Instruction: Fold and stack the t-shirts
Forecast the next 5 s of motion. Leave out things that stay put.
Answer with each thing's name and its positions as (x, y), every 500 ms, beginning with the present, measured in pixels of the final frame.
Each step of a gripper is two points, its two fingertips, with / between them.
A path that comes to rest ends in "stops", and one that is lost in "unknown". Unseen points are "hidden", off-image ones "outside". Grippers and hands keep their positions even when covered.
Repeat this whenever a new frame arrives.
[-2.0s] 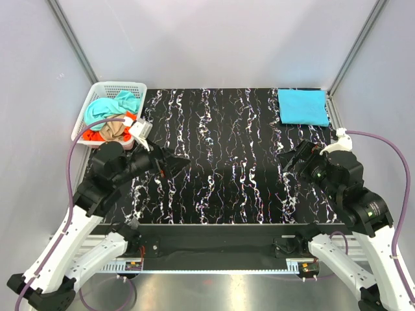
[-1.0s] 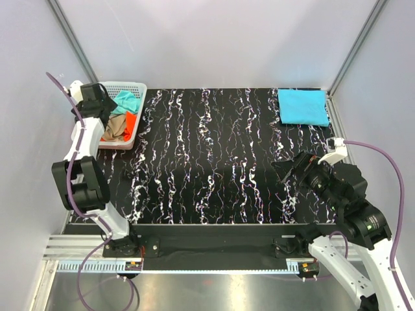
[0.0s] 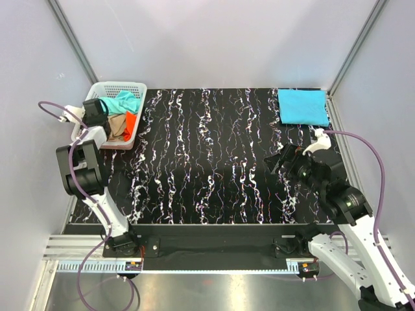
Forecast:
turquoise t-shirt: (113, 107) (120, 100) (145, 104) (186, 132) (200, 170) (200, 170) (201, 165) (206, 153) (206, 150) (176, 156) (167, 173)
robot's left gripper: (99, 120)/(99, 119) (117, 93)/(117, 93) (139, 71)/(139, 71) (182, 100)/(183, 100) (173, 160)/(188, 156) (161, 188)/(176, 181) (167, 183)/(167, 183) (169, 125)/(169, 125) (160, 117)/(160, 117) (140, 104)/(140, 104) (157, 131)/(157, 131)
robot's right gripper: (265, 159)/(284, 164) (261, 160)/(280, 164) (255, 159)/(274, 162) (259, 157)/(277, 160) (246, 166)/(259, 170) (237, 173)/(249, 178) (241, 168)/(242, 169) (271, 146)/(271, 146) (284, 152)/(284, 152) (335, 142)/(335, 142) (258, 157)/(265, 160)

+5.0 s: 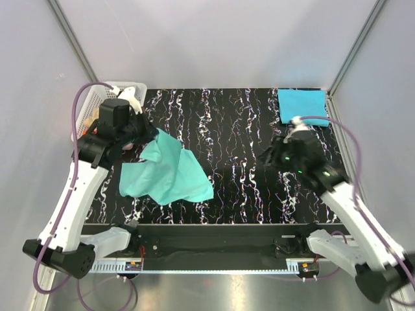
turquoise t-shirt: (167, 173) (166, 174) (169, 173) (183, 171) (213, 151) (202, 135) (209, 154) (217, 132) (214, 125) (211, 154) (209, 171)
robot's left gripper: (157, 131)/(157, 131) (140, 140)/(140, 140) (141, 138)/(141, 138) (161, 119)/(161, 119) (168, 104)/(168, 104) (150, 82)/(150, 82) (189, 109)/(189, 109) (198, 84)/(198, 84) (164, 70)/(164, 70) (174, 97)/(174, 97) (186, 127)/(198, 129)
robot's right gripper: (258, 158)/(265, 160) (212, 182)/(222, 182) (204, 193)/(213, 193) (247, 180)/(247, 180) (280, 178)/(280, 178) (290, 160)/(290, 160) (278, 176)/(278, 176) (278, 169)/(278, 169) (293, 148)/(293, 148) (286, 160)/(286, 160) (272, 170)/(272, 170)

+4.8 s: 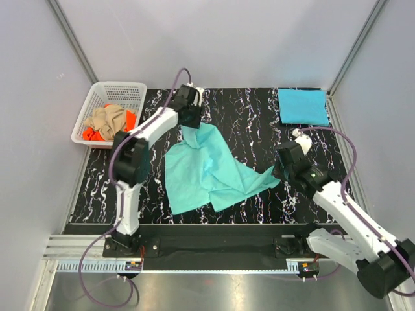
robot's left gripper: (193, 124)/(199, 126) (155, 140)/(170, 135) (160, 198)/(170, 193) (166, 212)/(176, 207) (173, 207)/(173, 207) (150, 164)/(150, 164) (137, 157)/(137, 157) (145, 160)/(145, 160) (148, 160)/(148, 160) (150, 163)/(150, 163) (152, 161)/(152, 161)
robot's right gripper: (276, 169)/(276, 169) (269, 172)/(269, 172) (269, 172)/(269, 172) (269, 174)/(269, 174) (269, 180)/(269, 180) (279, 170)/(279, 170) (276, 181)/(276, 181) (263, 194)/(267, 197) (262, 199)/(265, 203) (262, 203)/(266, 209) (262, 204)/(262, 204)

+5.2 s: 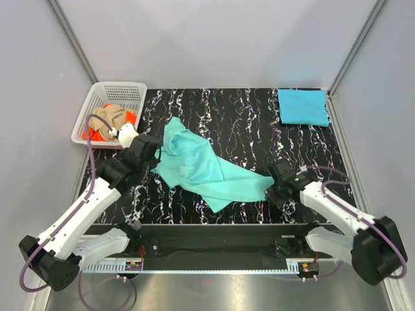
turquoise t-shirt: (203, 170) (209, 143) (200, 162) (210, 123) (218, 98) (217, 130) (218, 157) (218, 159) (219, 156) stops
robot's left gripper: (151, 157)/(151, 157) (112, 95)/(112, 95) (111, 89)/(111, 89) (156, 50)/(156, 50) (127, 54)/(127, 54) (151, 164)/(151, 164) (150, 185)/(150, 185) (151, 183)/(151, 183) (166, 157)/(166, 157) (174, 147)/(174, 147) (177, 145)/(177, 145)
robot's right gripper: (267, 198)/(267, 198) (313, 133)/(313, 133) (335, 140)/(335, 140) (279, 81)/(279, 81) (327, 75)/(327, 75) (297, 166)/(297, 166) (284, 196)/(284, 196) (284, 195)/(284, 195) (287, 187)/(287, 187) (290, 185)/(290, 185) (290, 185)/(290, 185)

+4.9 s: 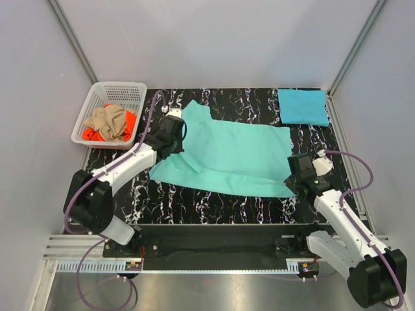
robot's left gripper: (176, 146)/(176, 146) (180, 141)/(180, 141) (184, 140)/(184, 140) (175, 135)/(189, 136) (156, 160)/(170, 157) (155, 170)/(164, 167) (146, 180)/(152, 177) (151, 164)/(162, 158) (176, 149)/(191, 141) (190, 154)/(205, 148) (190, 155)/(204, 149)
robot's right gripper: (291, 183)/(291, 183) (294, 185)/(294, 185) (294, 186)/(294, 186) (292, 176)/(295, 178) (287, 170)/(292, 173) (282, 175)/(286, 178) (276, 176)/(281, 180) (279, 166)/(286, 172) (286, 171)/(291, 178) (288, 172)/(293, 179) (287, 177)/(291, 183)

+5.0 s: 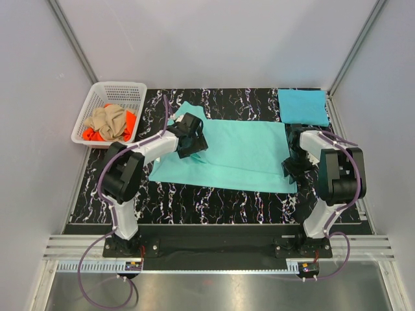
robot's left gripper: (190, 155)/(204, 149) (197, 150)/(197, 150) (192, 147)/(192, 147) (188, 141)/(188, 141) (185, 146)/(185, 146) (175, 147)/(185, 142) (161, 178)/(170, 171) (153, 191)/(159, 184) (150, 173)/(161, 159) (151, 149)/(164, 137) (164, 121)/(179, 117)
robot's right gripper: (287, 177)/(291, 183) (290, 179)/(290, 179) (290, 175)/(290, 175) (289, 168)/(289, 168) (288, 164)/(288, 164) (284, 158)/(291, 164) (279, 174)/(285, 180) (283, 180)/(289, 186) (284, 167)/(287, 170) (284, 169)/(287, 171) (279, 143)/(287, 147)

